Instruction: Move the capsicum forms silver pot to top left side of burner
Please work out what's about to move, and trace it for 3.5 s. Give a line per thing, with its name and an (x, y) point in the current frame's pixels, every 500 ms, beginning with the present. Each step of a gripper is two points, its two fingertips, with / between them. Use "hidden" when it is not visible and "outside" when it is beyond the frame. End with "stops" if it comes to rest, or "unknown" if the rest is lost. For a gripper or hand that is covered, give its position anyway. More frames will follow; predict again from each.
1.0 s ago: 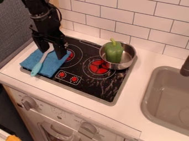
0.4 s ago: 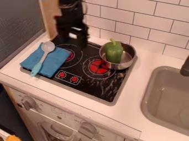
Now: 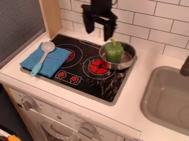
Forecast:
green bell pepper: (114, 52) (114, 52) (114, 52) (112, 50) (101, 38) (80, 20) (71, 33) (66, 35)
black robot gripper: (89, 32)/(107, 41) (97, 38)/(114, 46) (101, 42)/(114, 48) (106, 42)/(112, 45) (96, 31)/(101, 33) (74, 13)/(79, 15) (66, 26)/(70, 27) (62, 26)/(68, 27)

